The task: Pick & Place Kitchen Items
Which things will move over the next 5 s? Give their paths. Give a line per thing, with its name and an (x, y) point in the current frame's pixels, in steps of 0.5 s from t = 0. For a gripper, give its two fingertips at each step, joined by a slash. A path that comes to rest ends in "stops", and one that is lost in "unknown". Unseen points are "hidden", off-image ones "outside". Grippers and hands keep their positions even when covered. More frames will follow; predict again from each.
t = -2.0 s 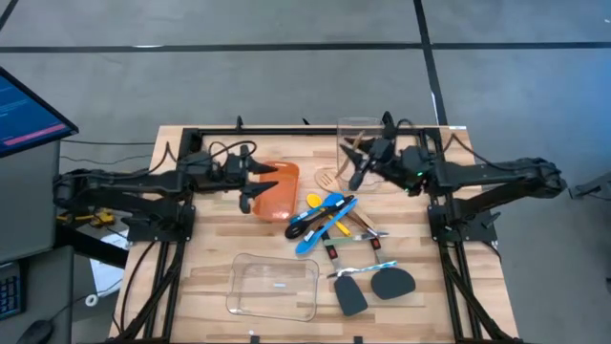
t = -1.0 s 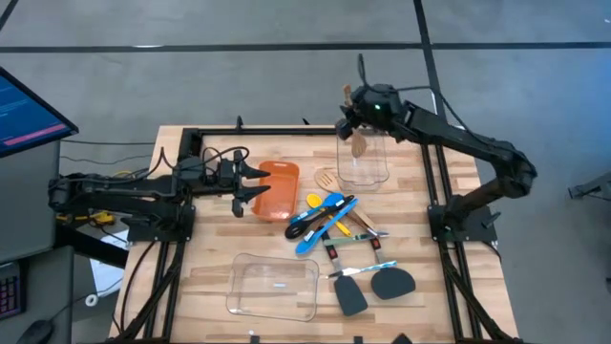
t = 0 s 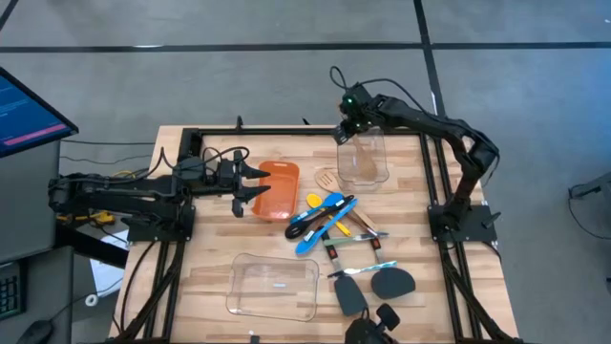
robot's left gripper: (271, 175)/(271, 186) (271, 175)/(271, 186) (271, 175)/(271, 186) (271, 176)/(271, 187) (271, 178)/(272, 189) (272, 191)/(271, 201) stops
robot's right gripper: (342, 129)/(345, 127) (340, 130)/(344, 127) (341, 127)/(347, 123) (346, 126)/(348, 124) (328, 148)/(328, 148) (330, 169)/(330, 169) (353, 179)/(353, 179) (387, 175)/(387, 175) (389, 183)/(389, 183) stops

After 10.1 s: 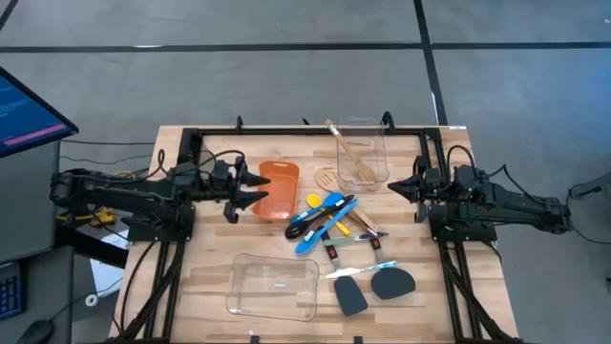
robot's left gripper: (270, 182)/(269, 192) (295, 182)/(295, 190) (323, 164)/(323, 170) (359, 148)/(360, 153) (345, 185)/(345, 189) (331, 204)/(332, 207) (332, 204)/(333, 210) (360, 185)/(360, 188) (360, 202)/(360, 204) (326, 204)/(326, 206) (318, 208)/(320, 215)

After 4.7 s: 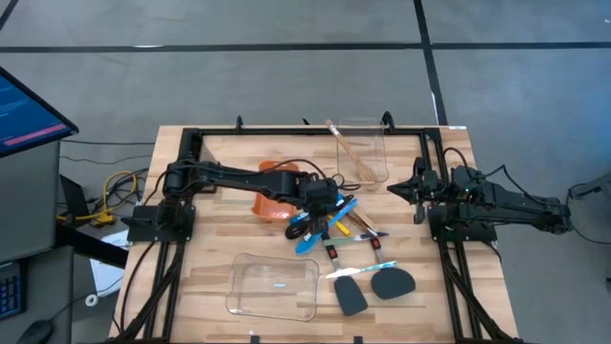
black slotted spoon: (316, 218) (316, 218) (316, 218) (316, 218) (316, 218) (310, 215) (311, 215) (316, 209) (323, 196) (330, 185) (337, 175)
robot's left gripper: (325, 206)/(326, 210) (316, 208)/(318, 216) (314, 211)/(316, 218) (314, 213)/(317, 220) (314, 213)/(316, 221) (307, 216)/(310, 223) (309, 217)/(311, 221) (313, 214)/(313, 215) (317, 193)/(318, 194) (333, 178)/(333, 180) (335, 178)/(335, 179)
robot's right gripper: (387, 188)/(387, 188) (387, 188)/(387, 188) (387, 188)/(387, 188) (387, 188)/(387, 188) (387, 188)/(387, 188) (387, 188)/(387, 188) (387, 188)/(387, 188) (387, 188)/(387, 188) (387, 188)/(387, 188) (385, 183)/(386, 183) (368, 182)/(368, 173)

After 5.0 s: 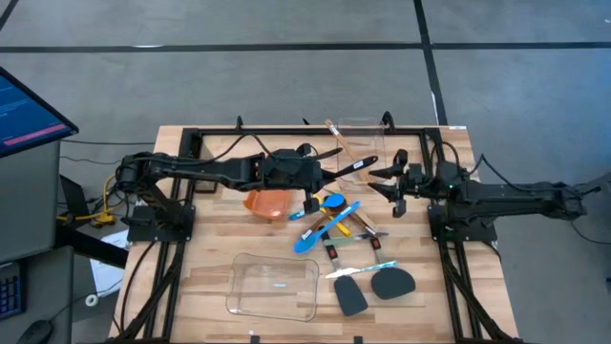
black slotted spoon: (337, 175) (337, 175) (337, 175) (337, 174) (339, 174) (349, 166) (358, 139) (358, 129) (360, 136) (361, 149) (362, 156)
robot's left gripper: (335, 178)/(335, 179) (335, 178)/(335, 179) (335, 177)/(335, 179) (335, 177)/(335, 179) (333, 171)/(335, 176) (315, 163)/(316, 170) (294, 160)/(296, 166) (291, 166)/(293, 173) stops
robot's right gripper: (368, 182)/(368, 173) (354, 179)/(355, 166) (336, 175)/(338, 162) (337, 171)/(337, 167) (336, 172)/(337, 168) (348, 160)/(349, 157) (354, 130)/(356, 127) (351, 124)/(353, 122) (352, 129)/(355, 128) (353, 142)/(356, 141) (351, 143)/(360, 138)

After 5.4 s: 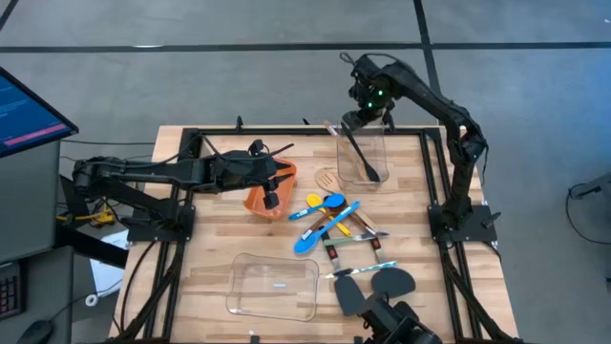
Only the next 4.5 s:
robot's right gripper: (354, 127)/(360, 124) (365, 131)/(365, 130) (375, 137)/(375, 137) (368, 158)/(368, 158) (360, 180)/(360, 180) (351, 193)/(351, 193) (360, 207)/(360, 207) (360, 228)/(360, 228) (359, 238)/(359, 231) (361, 247)/(360, 234)

